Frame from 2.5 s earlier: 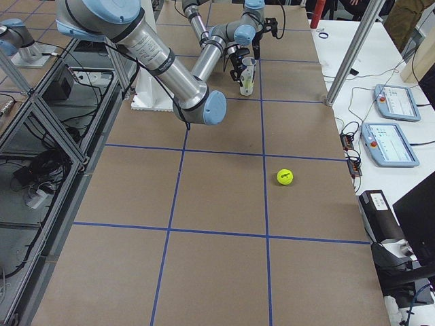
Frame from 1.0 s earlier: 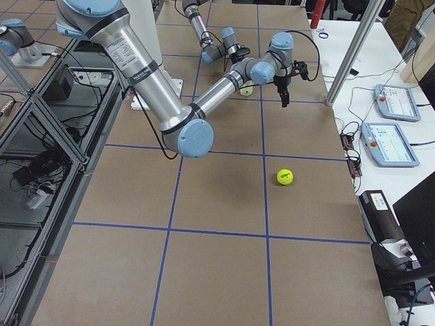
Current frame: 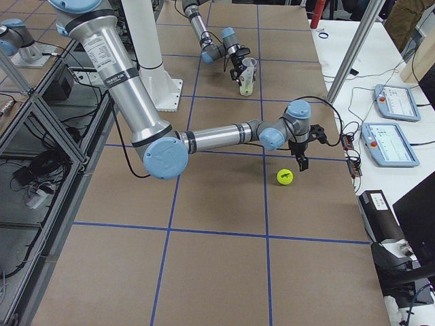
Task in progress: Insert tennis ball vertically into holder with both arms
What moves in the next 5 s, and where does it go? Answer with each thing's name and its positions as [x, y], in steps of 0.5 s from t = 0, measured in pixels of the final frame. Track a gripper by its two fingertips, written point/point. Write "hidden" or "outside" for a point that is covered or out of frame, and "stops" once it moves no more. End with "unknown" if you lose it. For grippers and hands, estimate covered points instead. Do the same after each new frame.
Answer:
yellow tennis ball: [285, 177] [285, 177] [285, 177] [285, 177] [300, 146] [303, 108] [283, 67] [271, 62] [260, 56] [253, 58] [251, 67]
robot's right gripper: [294, 156]/[302, 170] [286, 166]/[294, 181] [281, 171]/[289, 185] [282, 174]/[287, 184] [296, 155]/[302, 166] [304, 104]/[307, 115] [278, 62]/[280, 72] [259, 56]/[261, 65] [252, 51]/[254, 60] stops

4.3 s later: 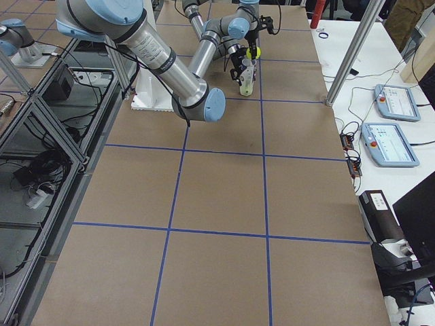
yellow tennis ball: [254, 53] [252, 63] [250, 73] [249, 80] stops
robot's left gripper: [254, 82]/[241, 87] [254, 82]/[241, 87] [254, 82]/[241, 87] [254, 82]/[241, 87] [254, 82]/[241, 86] [253, 80]/[240, 84] [252, 70]/[240, 74] [268, 44]/[258, 50] [273, 33]/[267, 41] [274, 18]/[269, 27] outside/[271, 9]
robot's right gripper: [251, 51]/[253, 60] [251, 51]/[253, 60] [249, 49]/[253, 61] [249, 47]/[252, 60] [249, 47]/[252, 59] [247, 43]/[250, 56] [254, 43]/[256, 57] [267, 70]/[270, 85] [277, 106]/[278, 122] [276, 133]/[276, 149] [273, 151]/[275, 169]

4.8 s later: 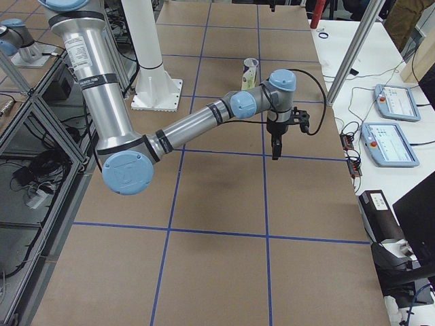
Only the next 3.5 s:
robot's left gripper: [276, 3]/[271, 13] outside/[266, 7] outside outside outside outside outside/[250, 1] outside/[249, 1]
robot's right gripper: [274, 143]/[275, 160] [269, 168]/[272, 189] [259, 189]/[260, 212] [250, 199]/[250, 223] [247, 202]/[246, 226] stops

